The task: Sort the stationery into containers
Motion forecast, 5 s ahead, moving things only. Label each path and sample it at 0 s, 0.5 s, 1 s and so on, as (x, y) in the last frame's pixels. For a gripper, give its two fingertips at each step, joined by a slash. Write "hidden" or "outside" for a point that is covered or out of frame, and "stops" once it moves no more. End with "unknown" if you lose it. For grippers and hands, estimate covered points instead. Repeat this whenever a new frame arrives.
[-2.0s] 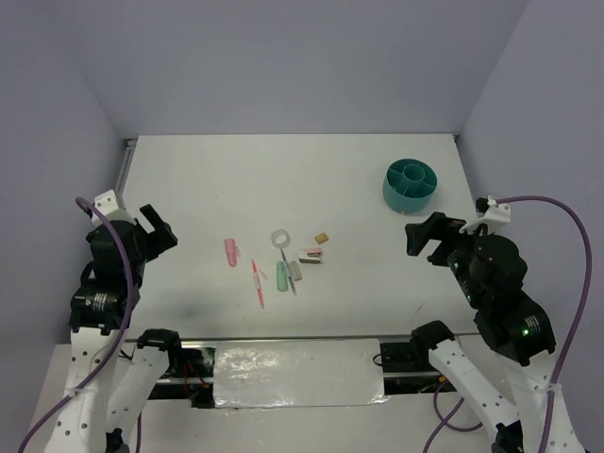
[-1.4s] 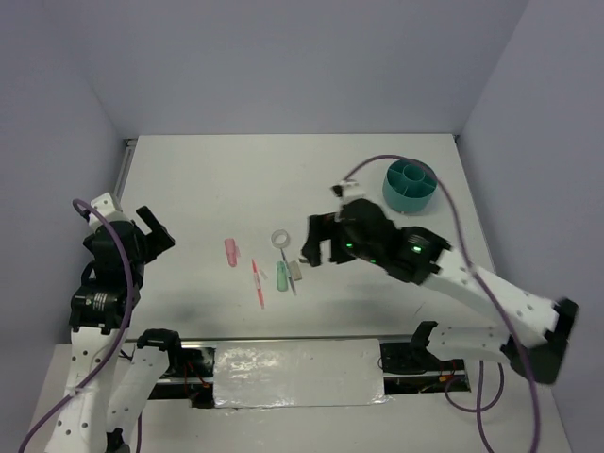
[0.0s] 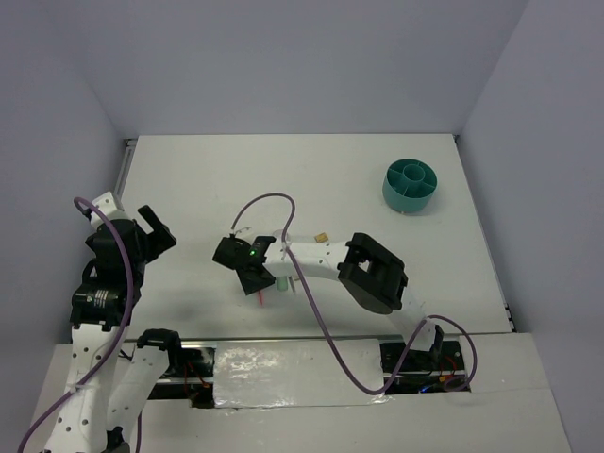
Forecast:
red pen: (258, 283) (258, 282) (279, 261) (320, 260) stops
robot's left gripper: (132, 245)/(165, 227) (133, 244)/(166, 226) (190, 238)/(221, 229) (233, 256)/(260, 251) (235, 250)/(260, 246) (235, 245)/(258, 241) (234, 250)/(256, 245) (233, 252)/(254, 248) (234, 252)/(252, 248) stops
robot's right gripper: (254, 290)/(263, 286) (258, 288)/(260, 288) (281, 255)/(283, 255) (326, 266)/(328, 266) (324, 269)/(327, 268) stops

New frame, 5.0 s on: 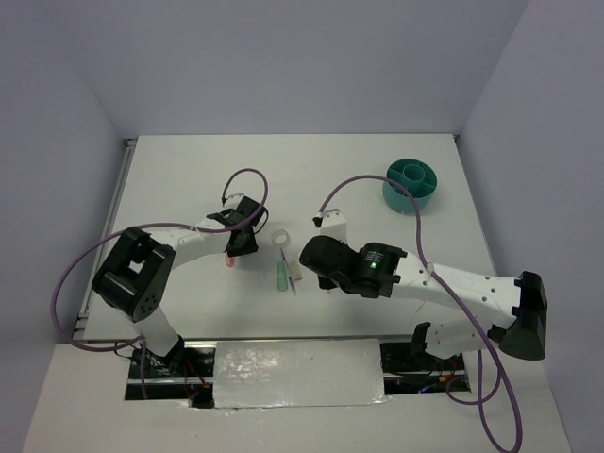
red pen: (321, 263) (320, 264) (311, 274) (290, 269) (280, 273) (273, 266) (275, 261) (277, 259) (279, 255) (275, 247) (274, 237)
robot's left gripper: (237, 251)/(248, 248) (241, 247)/(244, 247) (255, 243)/(255, 243) (266, 214)/(266, 214) (266, 216)/(266, 216) (267, 217)/(267, 217) (266, 216)/(266, 216) (267, 216)/(267, 216) (269, 219)/(269, 219) (267, 216)/(267, 216) (264, 210)/(264, 210)
robot's right gripper: (323, 272)/(325, 271) (322, 273)/(324, 272) (312, 282)/(313, 281) (289, 277)/(290, 276) (279, 283)/(280, 282) (273, 273)/(274, 272) (275, 269)/(276, 268) (278, 266)/(279, 265) (279, 263)/(280, 262) (276, 251)/(277, 250) (275, 242)/(276, 241)

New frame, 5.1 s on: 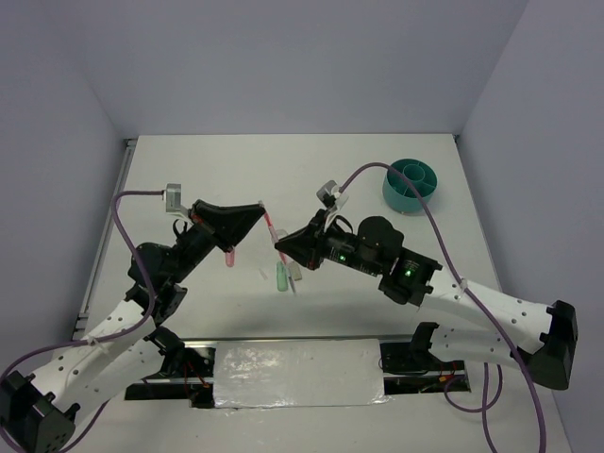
red pen: (274, 235) (271, 232) (271, 222) (271, 223) (269, 223) (269, 223) (266, 227) (266, 227) (260, 210) (259, 210) (334, 163)
translucent pink pen cap: (262, 207) (262, 204) (262, 193) (262, 193) (261, 193) (261, 194) (257, 198) hidden hidden hidden (334, 141)
robot's left gripper: (264, 209)/(264, 209) (263, 205)/(265, 207) (272, 216)/(273, 218) (272, 219)/(273, 221) (268, 211)/(276, 222) (259, 190)/(269, 201) (264, 189)/(273, 199) (265, 193)/(267, 195) (262, 180)/(264, 182) (253, 178)/(255, 179) (155, 190)/(183, 195)
robot's right gripper: (276, 241)/(277, 239) (272, 240)/(273, 239) (273, 228)/(274, 227) (264, 239)/(269, 231) (264, 233)/(265, 232) (263, 235)/(264, 234) (261, 239)/(262, 238) (261, 240)/(261, 238) (256, 221)/(257, 220) (255, 220)/(256, 219) (321, 174)/(323, 173)

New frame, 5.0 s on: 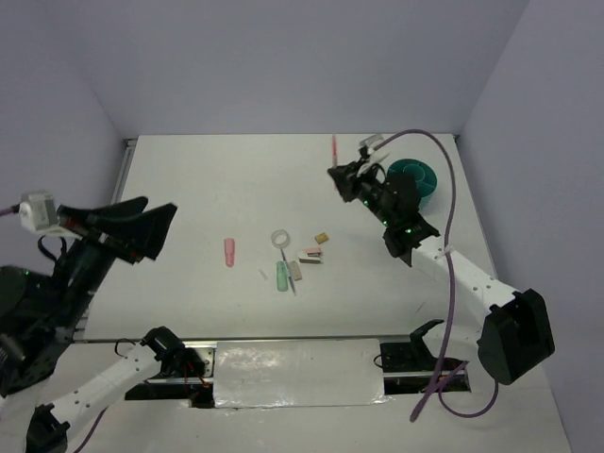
red pen: (335, 162) (399, 140) (418, 141) (420, 152) (414, 164) hidden hidden (418, 170) stops
translucent pink pen cap: (334, 141) (403, 118) (424, 120) (425, 133) (419, 149) hidden hidden (426, 158) stops
robot's left gripper: (151, 197)/(178, 203) (176, 253)/(207, 263) (165, 252)/(197, 261) (166, 252)/(197, 261) (165, 252)/(197, 261) (162, 251)/(194, 260) (148, 248)/(183, 246) (137, 251)/(172, 241) stops
robot's right gripper: (331, 167)/(332, 166) (407, 135)/(409, 135) (412, 145)/(413, 145) (416, 157)/(417, 157) (412, 162)/(420, 163) (412, 152)/(434, 153) (368, 154)/(399, 159) (319, 226)/(350, 221) (290, 279)/(303, 274) (281, 277)/(287, 274) (285, 274)/(290, 272)

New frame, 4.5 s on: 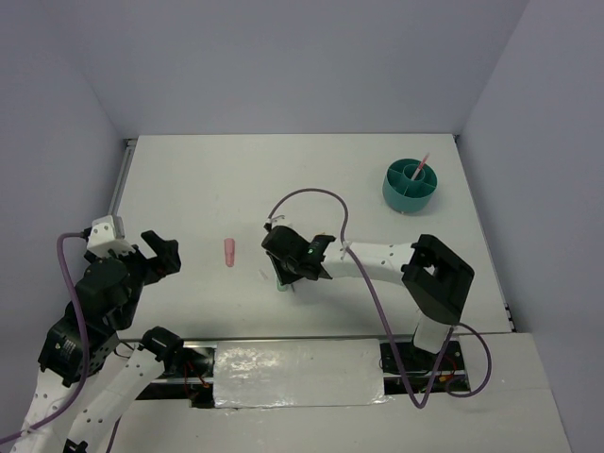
blue pen: (288, 271) (288, 271) (287, 271) (288, 268) (290, 263) (294, 257) (326, 238) (338, 255) (338, 259) (337, 263) (336, 266)
robot's left gripper: (139, 250)/(175, 240) (140, 250)/(175, 240) (140, 250)/(176, 241) (140, 250)/(176, 241) (140, 250)/(175, 241) (147, 248)/(182, 240) (217, 268)/(246, 258) (233, 271)/(256, 255) (243, 275)/(264, 262) (245, 277)/(264, 266) (250, 276)/(261, 269)
robot's right gripper: (281, 277)/(287, 274) (285, 274)/(290, 272) (287, 274)/(290, 273) (284, 275)/(289, 273) (289, 274)/(289, 273) (292, 261)/(292, 261) (330, 246)/(330, 246) (342, 261)/(342, 261) (342, 265)/(342, 265) (340, 268)/(340, 268) (340, 271)/(340, 271)

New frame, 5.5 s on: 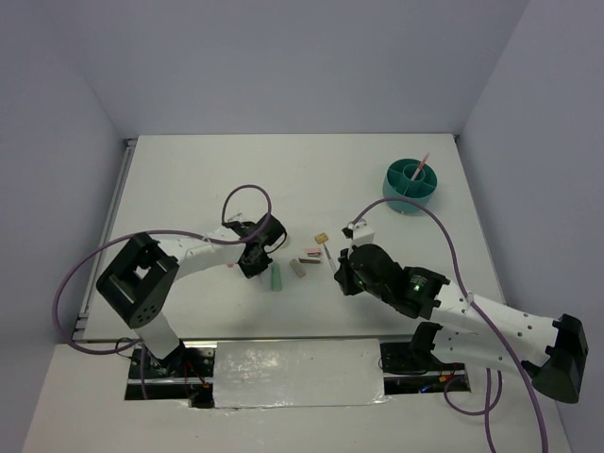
blue pen: (334, 271) (316, 279) (312, 280) (315, 277) (316, 277) (316, 277) (316, 277) (311, 279) (296, 277) (288, 278) (288, 271)
clear pen cap: (261, 275) (254, 286) (251, 290) (251, 290) (251, 290) (251, 290) (255, 291) (265, 283) (268, 236) (269, 233) (274, 237)
robot's left gripper: (258, 272)/(258, 272) (247, 250)/(247, 250) (235, 266)/(254, 263) (241, 279)/(259, 280) (247, 287)/(260, 289) (249, 288)/(258, 289) (254, 289)/(255, 289) (261, 273)/(261, 273) (264, 224)/(265, 224) (265, 224)/(265, 224) (269, 229)/(270, 229)
robot's right gripper: (337, 275)/(337, 275) (315, 283)/(315, 283) (319, 281)/(319, 281) (320, 282)/(320, 282) (320, 284)/(320, 284) (320, 283)/(320, 283) (320, 283)/(320, 283) (313, 285)/(313, 285) (296, 286)/(296, 286) (290, 285)/(290, 285) (290, 276)/(290, 276)

